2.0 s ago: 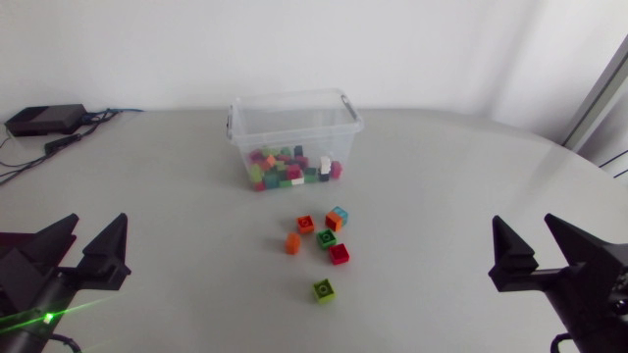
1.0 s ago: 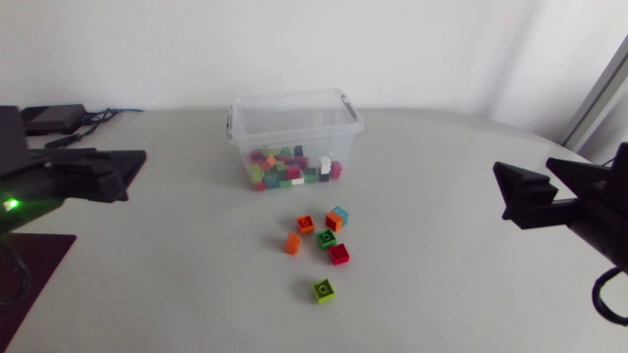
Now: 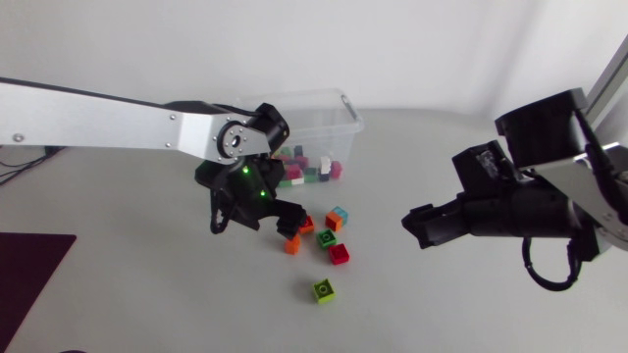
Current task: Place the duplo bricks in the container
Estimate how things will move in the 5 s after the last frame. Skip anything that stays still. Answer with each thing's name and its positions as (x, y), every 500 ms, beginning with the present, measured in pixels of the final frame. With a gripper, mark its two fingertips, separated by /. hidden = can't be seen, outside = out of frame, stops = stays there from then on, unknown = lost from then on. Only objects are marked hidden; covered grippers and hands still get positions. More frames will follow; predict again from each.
orange duplo brick: (292, 243) (291, 243) (289, 242) (275, 217) (258, 161) (254, 120) (265, 114) (278, 142) (281, 148) stops
red duplo brick: (339, 254) (339, 254) (339, 254) (339, 254) (338, 253) (337, 247) hidden hidden hidden hidden (308, 169)
robot's left gripper: (256, 232)/(292, 243) (274, 238)/(304, 246) (280, 244)/(297, 248) (274, 219)/(284, 221) (257, 155)/(267, 155) (251, 118)/(262, 118) (264, 105)/(273, 104) (253, 97)/(286, 96) (236, 120)/(273, 127) (249, 185)/(279, 204) (285, 246)/(304, 281)
robot's right gripper: (400, 229)/(441, 216) (384, 241)/(423, 228) (366, 258)/(402, 241) (332, 268)/(365, 251) (326, 267)/(353, 254) (331, 261)/(342, 255) (346, 212)/(359, 206) (345, 156)/(358, 151) (326, 120)/(339, 117) (307, 112)/(319, 110) (313, 104)/(349, 96)

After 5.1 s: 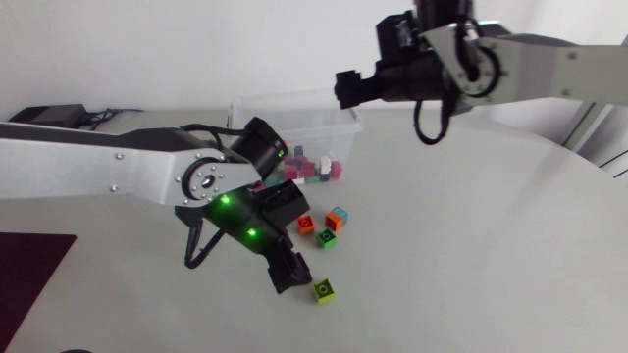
lime duplo brick: (324, 290) hidden hidden (307, 244) (301, 213) (290, 162) (280, 111) hidden (321, 158) stops
orange and blue duplo stack: (337, 219) (337, 219) (337, 219) (337, 219) (337, 219) (339, 219) (340, 219) hidden (341, 115) (313, 105) hidden
robot's left gripper: (290, 253)/(309, 290) (306, 273)/(323, 310) (312, 275)/(325, 302) (301, 269)/(308, 282) (291, 205)/(301, 215) (280, 149)/(292, 156) (269, 108)/(282, 111) (275, 100)/(288, 102) (233, 88)/(268, 90) (233, 147)/(262, 163) (263, 208)/(282, 234)
robot's right gripper: (334, 96)/(372, 89) (389, 145)/(428, 139) (384, 190)/(422, 180) (350, 228)/(380, 212) (328, 222)/(354, 203) (326, 229)/(349, 209) (329, 227)/(341, 217) (341, 188)/(354, 178) (330, 134)/(346, 126) (302, 103)/(319, 98) (283, 108)/(307, 100)

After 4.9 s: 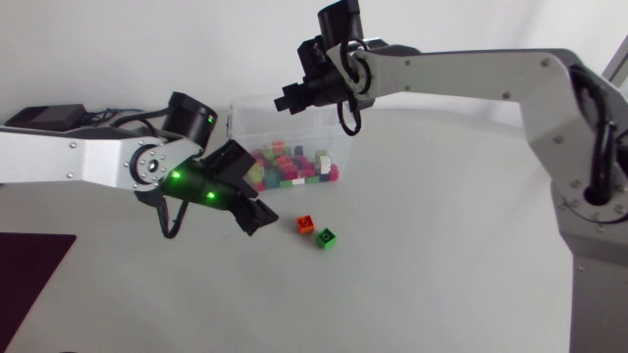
dark orange duplo brick: (305, 225) (305, 225) (305, 225) (305, 224) (293, 193) (277, 155) (266, 117) (262, 93) hidden (295, 145) (302, 145)
robot's left gripper: (257, 200)/(278, 225) (285, 210)/(301, 236) (290, 218)/(302, 241) (296, 219)/(304, 237) (300, 224)/(304, 233) (281, 193)/(287, 202) (264, 124)/(275, 130) (257, 97)/(269, 101) (271, 84)/(283, 87) (263, 93)/(294, 101) (224, 89)/(262, 99)
robot's right gripper: (286, 105)/(303, 99) (301, 105)/(336, 95) (354, 160)/(389, 148) (352, 218)/(385, 198) (334, 246)/(364, 223) (316, 247)/(342, 225) (316, 252)/(336, 234) (322, 242)/(331, 233) (333, 187)/(344, 180) (328, 147)/(339, 141) (304, 86)/(317, 82)

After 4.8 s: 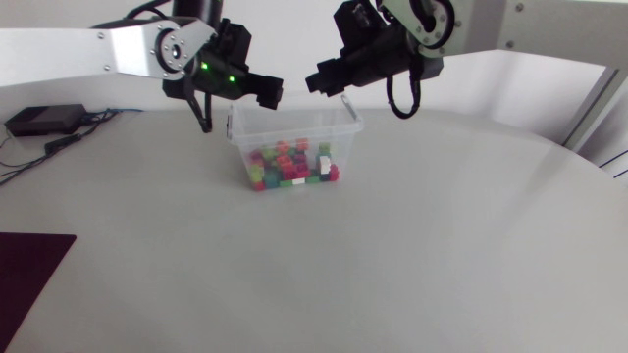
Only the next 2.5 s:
green duplo brick: hidden (298, 90) (313, 175) stops
robot's left gripper: (246, 93)/(281, 102) (210, 102)/(249, 114) (195, 105)/(235, 118) (150, 130)/(194, 142) (107, 149)/(158, 162) (82, 188)/(137, 198)
robot's right gripper: (315, 91)/(328, 86) (285, 93)/(306, 86) (297, 103)/(334, 91) (402, 108)/(446, 97) (493, 145)/(550, 134) (514, 183)/(579, 174)

